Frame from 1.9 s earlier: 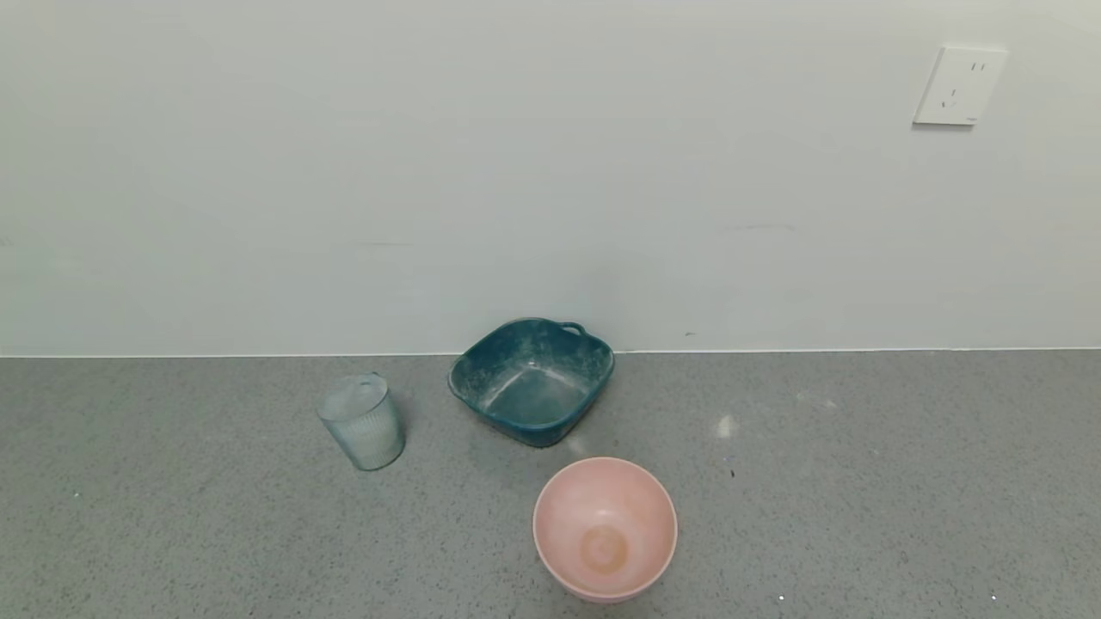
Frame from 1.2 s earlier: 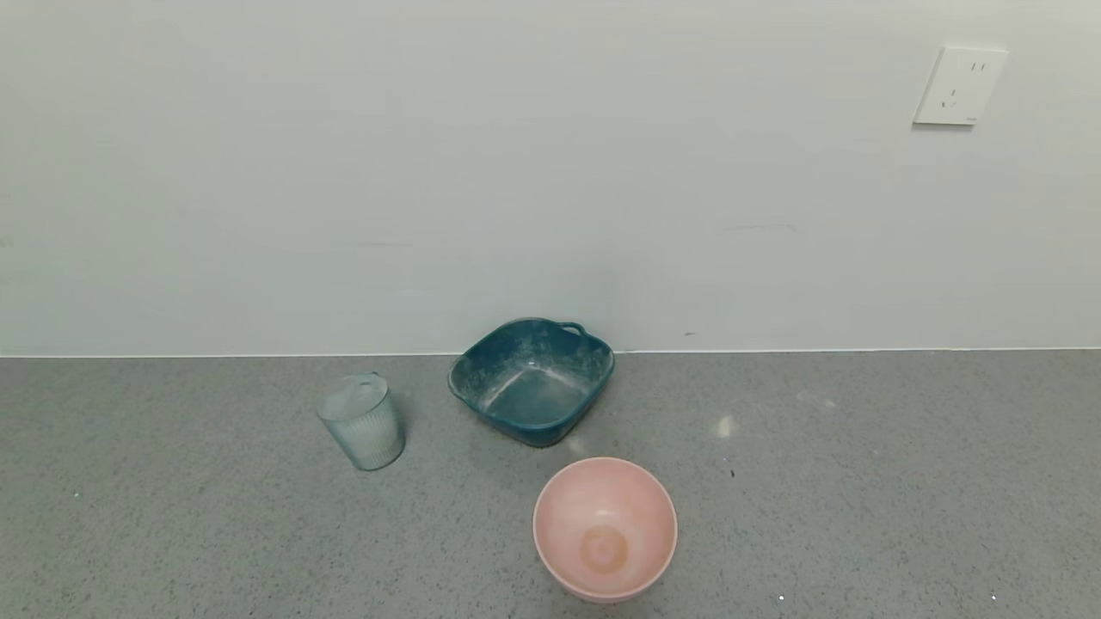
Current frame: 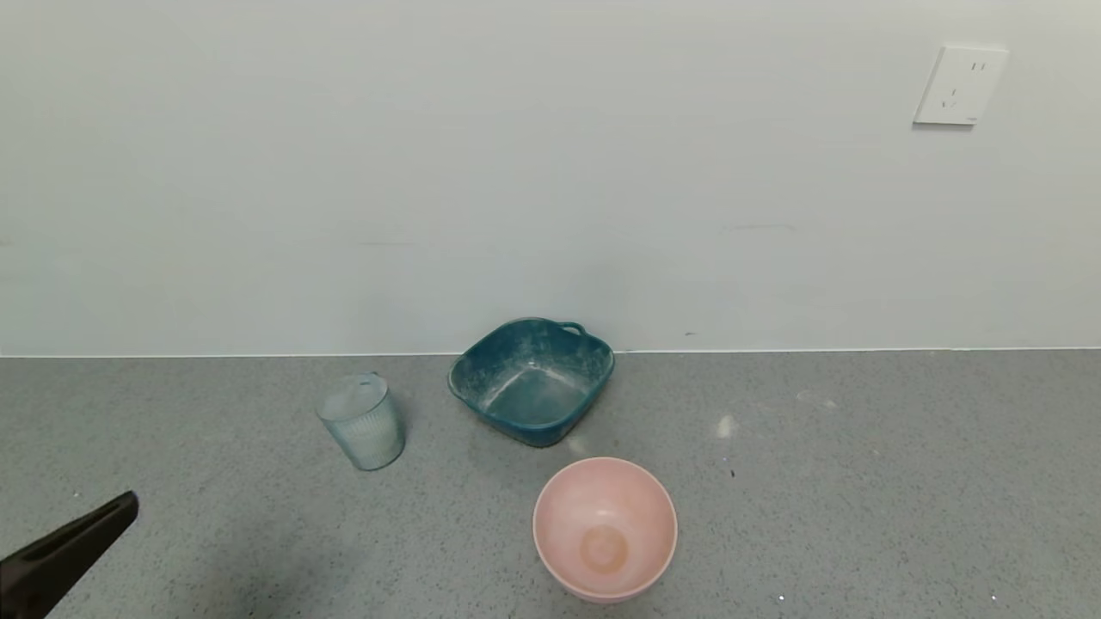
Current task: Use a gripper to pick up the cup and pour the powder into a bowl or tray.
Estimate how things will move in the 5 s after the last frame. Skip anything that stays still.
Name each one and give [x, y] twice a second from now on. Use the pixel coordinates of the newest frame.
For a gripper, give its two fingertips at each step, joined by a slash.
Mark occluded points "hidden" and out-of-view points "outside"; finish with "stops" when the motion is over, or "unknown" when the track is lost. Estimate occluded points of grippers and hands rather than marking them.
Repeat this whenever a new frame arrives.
robot's left gripper: outside/[127, 489] [161, 440]/[272, 454] [239, 475]/[330, 486] [270, 480]/[354, 490] [296, 465]/[375, 473] [311, 461]/[386, 467] [319, 456]/[393, 459] [320, 444]/[393, 446] [326, 444]/[397, 446] [327, 435]/[398, 437] [330, 427]/[400, 429]

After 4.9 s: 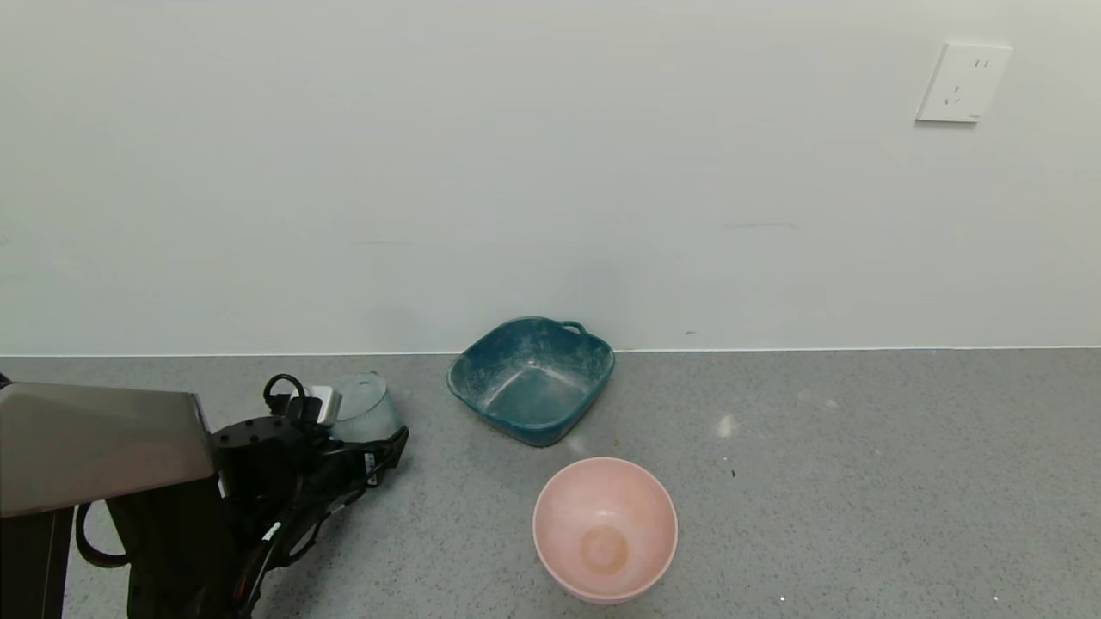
translucent blue cup: [361, 421] [361, 421] [364, 421] [365, 421] [362, 416] [359, 405] [375, 383] [411, 376] [463, 377] [502, 396] [524, 419]
robot's left gripper: [330, 428]/[400, 430] [333, 423]/[402, 424] [340, 421]/[398, 423] [344, 422]/[396, 423] [341, 416]/[393, 418] [335, 407]/[389, 410] [338, 380]/[398, 387] [371, 379]/[430, 396] [418, 367]/[478, 399] [462, 374]/[516, 422] [488, 390]/[532, 445]

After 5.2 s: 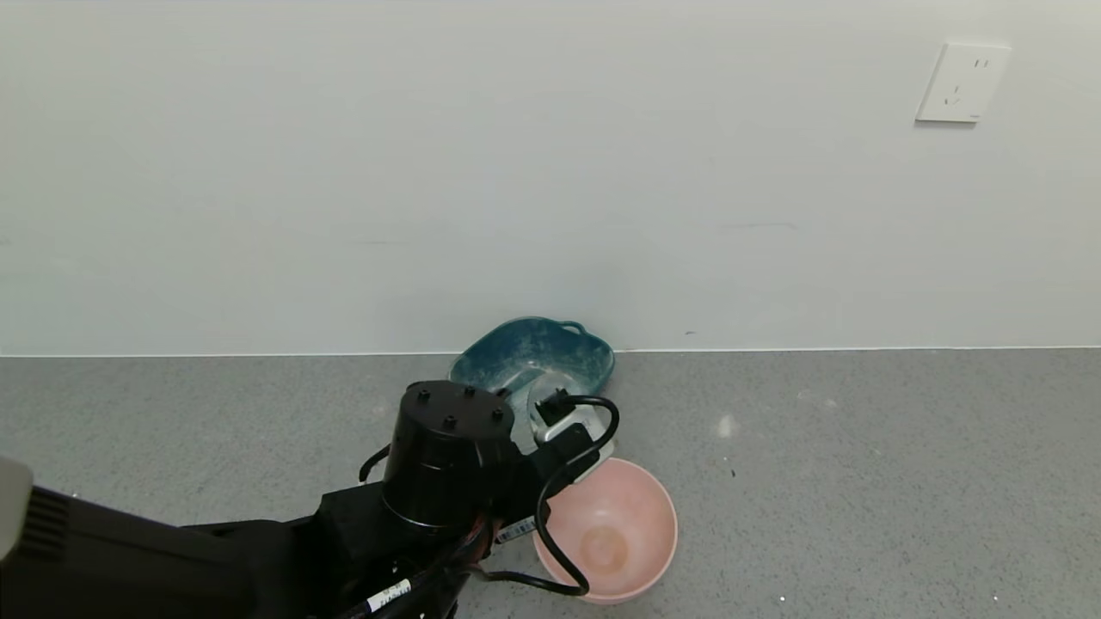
robot's left gripper: [500, 397]/[538, 456] [497, 397]/[522, 459] [506, 396]/[518, 459] [519, 392]/[519, 456] [531, 385]/[523, 448] [552, 394]/[534, 455] stops

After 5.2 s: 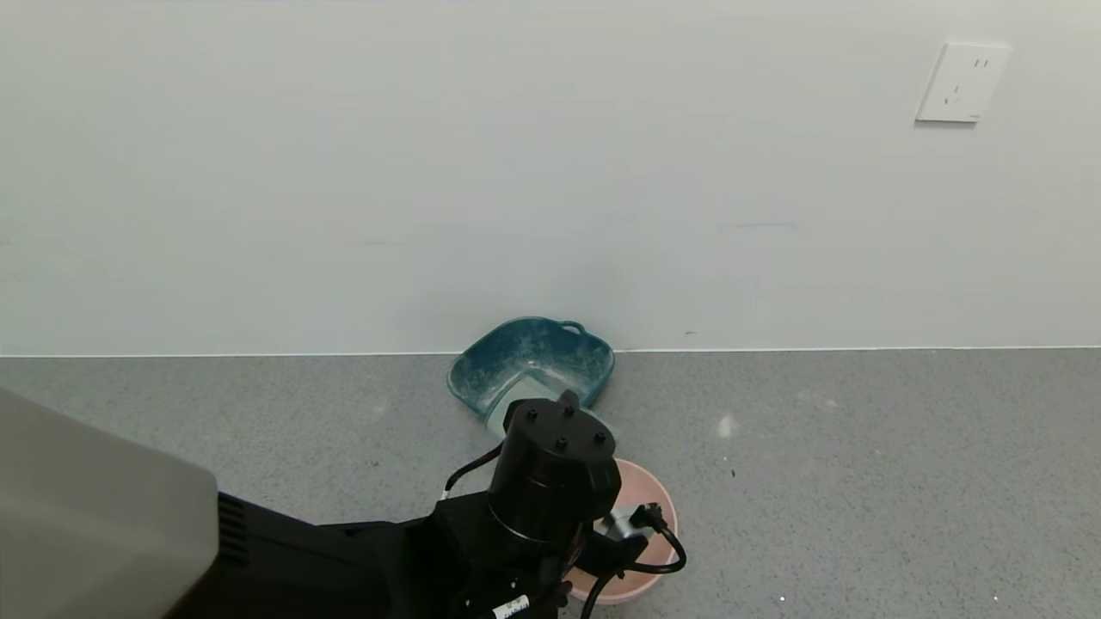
translucent blue cup: [552, 433] [552, 432] [556, 438] [562, 444] [574, 433] [566, 392] [483, 369] [409, 365] [360, 365] [351, 368] [356, 375]
robot's left gripper: [559, 395]/[526, 449] [559, 389]/[531, 445] [554, 387]/[537, 445] [548, 402]/[554, 462] [548, 398]/[580, 456] [524, 374]/[580, 421] [456, 360]/[519, 390] [379, 362]/[441, 372] [334, 366]/[395, 369] [333, 369]/[390, 370] [334, 376]/[388, 376]

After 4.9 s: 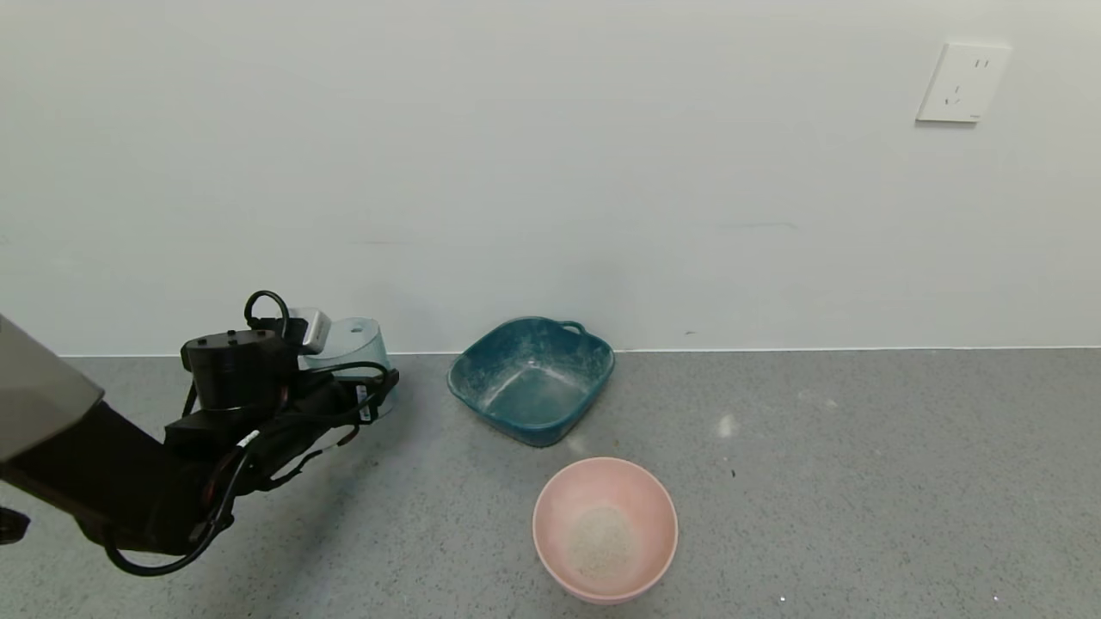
translucent blue cup: [353, 371] [366, 384] [374, 394] [377, 399] stops
robot's left gripper: [332, 373]/[386, 372] [343, 385]/[394, 384] [352, 397]/[402, 396] [353, 400]/[402, 400] [352, 404]/[402, 404] [348, 406]/[405, 406] [340, 407]/[405, 407] [298, 390]/[374, 390] [203, 351]/[304, 351] [18, 394]/[158, 394] outside

